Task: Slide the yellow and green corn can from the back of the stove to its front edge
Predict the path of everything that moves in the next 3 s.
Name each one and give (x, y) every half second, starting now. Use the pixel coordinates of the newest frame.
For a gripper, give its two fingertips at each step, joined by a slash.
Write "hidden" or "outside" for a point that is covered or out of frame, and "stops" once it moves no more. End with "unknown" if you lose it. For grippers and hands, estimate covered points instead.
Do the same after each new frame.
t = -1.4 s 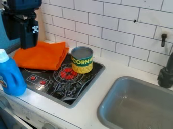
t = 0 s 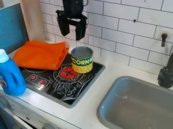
yellow and green corn can: (82, 60) (82, 60) (81, 60) (75, 66) (64, 81) (57, 91) (54, 94)
black robot gripper: (65, 35)/(79, 40) (71, 41)/(86, 45) (78, 46)/(92, 51) (72, 55)/(87, 60) (62, 68)/(78, 73) (54, 76)/(71, 82) (52, 75)/(69, 81)

